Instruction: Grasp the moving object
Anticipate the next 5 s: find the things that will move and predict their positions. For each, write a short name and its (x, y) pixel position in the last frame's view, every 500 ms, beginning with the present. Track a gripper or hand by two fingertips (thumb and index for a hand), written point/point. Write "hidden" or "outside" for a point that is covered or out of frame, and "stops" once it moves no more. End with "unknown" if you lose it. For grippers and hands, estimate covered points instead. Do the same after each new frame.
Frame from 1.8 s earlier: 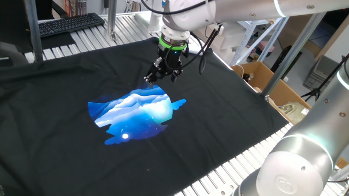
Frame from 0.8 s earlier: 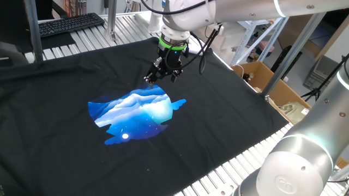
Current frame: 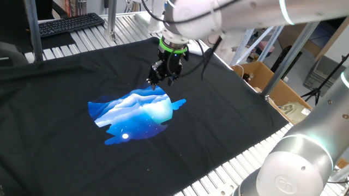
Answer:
gripper: (152, 88)/(169, 84) (156, 89)/(163, 87) (158, 91)/(158, 91) (154, 97)/(154, 97) (151, 103)/(151, 103) (149, 107)/(149, 107) stops

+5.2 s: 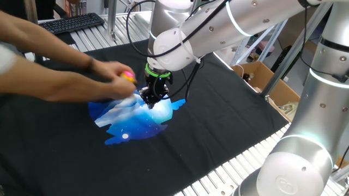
yellow toy octopus with pink hat: (128, 79) (138, 89) (135, 90) (135, 89) (136, 89) (136, 89) stops
hand on the left: (122, 79)/(135, 76) (133, 89)/(144, 83) (97, 60)/(100, 42) outside outside outside outside outside outside outside outside
hand on the right: (125, 78)/(135, 86) (137, 88)/(143, 100) (91, 95)/(104, 100) outside outside outside outside outside outside outside outside
gripper: (150, 108)/(150, 108) (150, 108)/(150, 108) (149, 108)/(149, 108) (148, 106)/(148, 106) (143, 95)/(145, 94) (136, 86)/(146, 85) (131, 81)/(148, 79) (131, 81)/(148, 79) (134, 81)/(145, 80) (135, 81)/(144, 80) (132, 80)/(143, 79)

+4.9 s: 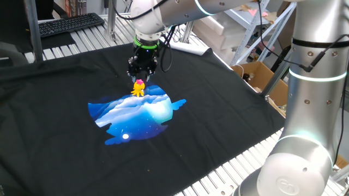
gripper: (135, 81)/(144, 80) (130, 80)/(143, 79) (131, 82)/(144, 81) (132, 85)/(142, 83) (133, 83)/(142, 82) (134, 80)/(143, 79) (135, 79)/(144, 78) (134, 82)/(143, 80) (135, 87)/(144, 84) (134, 88)/(143, 86) (133, 92)/(142, 89)

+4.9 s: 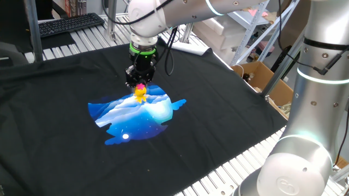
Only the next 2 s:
yellow toy octopus with pink hat: (140, 93) (139, 97) (138, 98) (137, 103) (137, 104)

